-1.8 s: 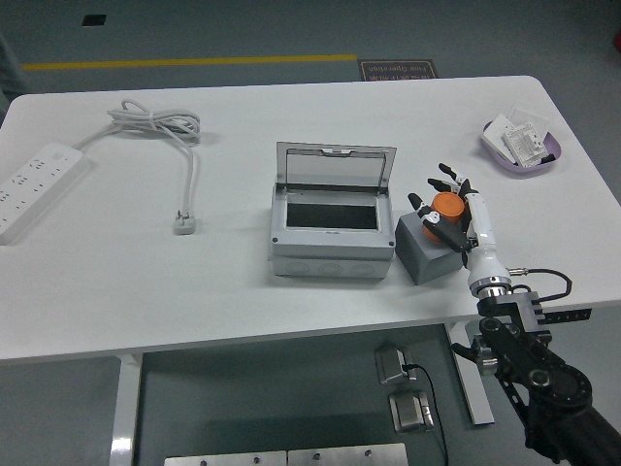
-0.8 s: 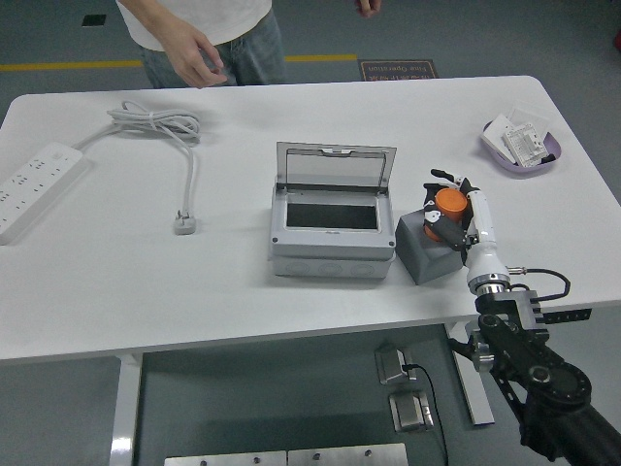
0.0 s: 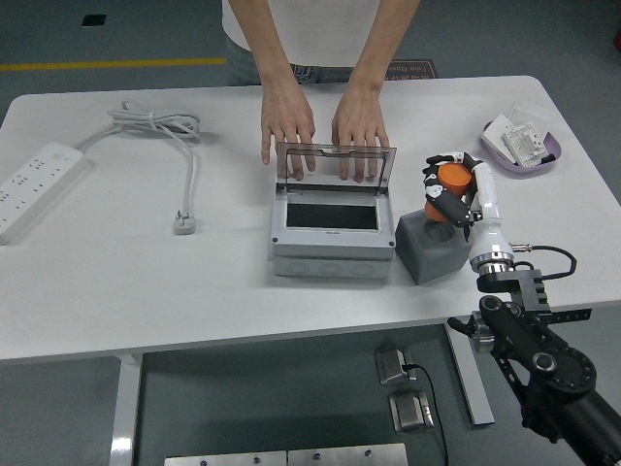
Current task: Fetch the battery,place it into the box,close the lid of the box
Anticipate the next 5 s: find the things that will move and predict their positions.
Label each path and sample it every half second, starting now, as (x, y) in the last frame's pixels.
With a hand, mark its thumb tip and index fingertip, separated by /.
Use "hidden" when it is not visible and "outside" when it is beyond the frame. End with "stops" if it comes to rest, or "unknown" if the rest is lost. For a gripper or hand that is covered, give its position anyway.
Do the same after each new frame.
orange cylindrical battery: (447, 191) (390, 179) (328, 182) (329, 190) (329, 196) hidden hidden (321, 217) stops
robot hand: (429, 182)/(424, 172) (363, 176)/(360, 165) (300, 189)/(287, 176) (302, 200)/(293, 192) (305, 210)/(294, 198) (297, 213)/(300, 192) (285, 215)/(308, 183) (345, 197)/(357, 184) (492, 149)/(472, 156) (517, 150)/(505, 144) (521, 161)/(503, 144)
human hand on the right: (335, 145)/(344, 179) (322, 138)/(331, 179) (322, 134)/(331, 178) stops

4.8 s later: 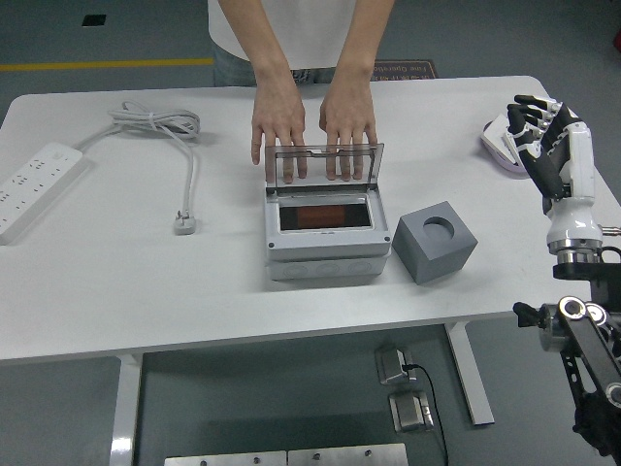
transparent box lid: (323, 167) (324, 171) (324, 173) (324, 173) (324, 174) (324, 179) (324, 188) (324, 194) (325, 203) (326, 210) (326, 210)
robot hand: (520, 151)/(510, 131) (524, 174)/(492, 164) (493, 174)/(463, 169) (408, 144)/(406, 147) (345, 136)/(359, 143) (328, 170)/(341, 164) (333, 186)/(345, 179) (350, 186)/(362, 181) (356, 202)/(369, 199) (373, 195)/(390, 198) (439, 166)/(447, 169)
human hand on the left: (303, 134)/(303, 177) (297, 137)/(298, 166) (295, 138)/(298, 168) (295, 138)/(299, 178) (295, 138)/(300, 178) (295, 138)/(300, 177) (262, 110)/(261, 146) (178, 40)/(163, 70) (87, 3)/(67, 26) outside outside
human hand on the right: (322, 132)/(331, 179) (322, 131)/(331, 179) (322, 131)/(331, 179) (322, 131)/(331, 179) (322, 131)/(331, 179) (322, 131)/(331, 179) (319, 131)/(331, 179) (309, 132)/(331, 179) (267, 137)/(290, 166) (148, 88)/(158, 94) (44, 8)/(50, 15)

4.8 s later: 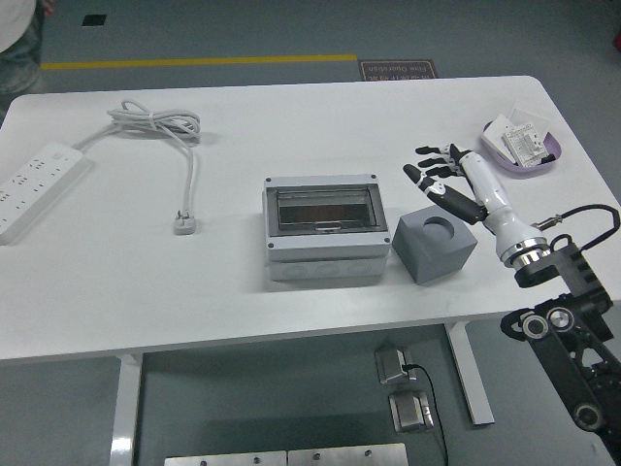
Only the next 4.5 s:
robot hand: (406, 168)/(424, 174) (490, 164)/(481, 161) (558, 158)/(528, 149) (559, 155)/(528, 144) (552, 159)/(526, 145) (557, 156)/(536, 143) (574, 150)/(554, 136) (604, 144)/(585, 131) (617, 148)/(598, 136) (619, 134)/(610, 119)

